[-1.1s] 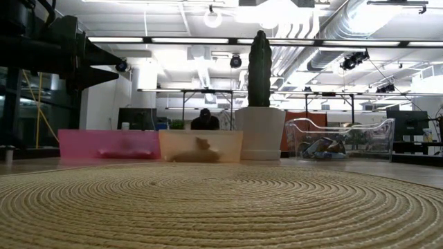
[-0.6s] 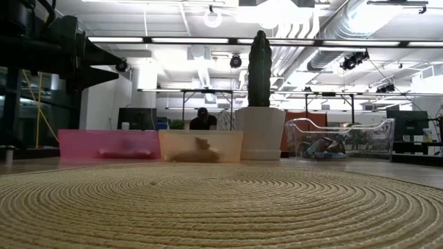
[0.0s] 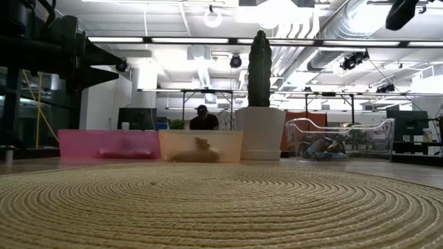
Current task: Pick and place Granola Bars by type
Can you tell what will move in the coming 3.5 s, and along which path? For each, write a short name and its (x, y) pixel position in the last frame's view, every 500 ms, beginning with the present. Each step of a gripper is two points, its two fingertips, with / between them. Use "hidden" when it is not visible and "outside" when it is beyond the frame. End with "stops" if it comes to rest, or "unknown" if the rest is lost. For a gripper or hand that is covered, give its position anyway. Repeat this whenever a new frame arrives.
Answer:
robot's right gripper: outside outside outside (363, 9)/(363, 9) (357, 20)/(357, 20) (364, 53)/(364, 53) (361, 54)/(361, 54) (360, 55)/(360, 55)

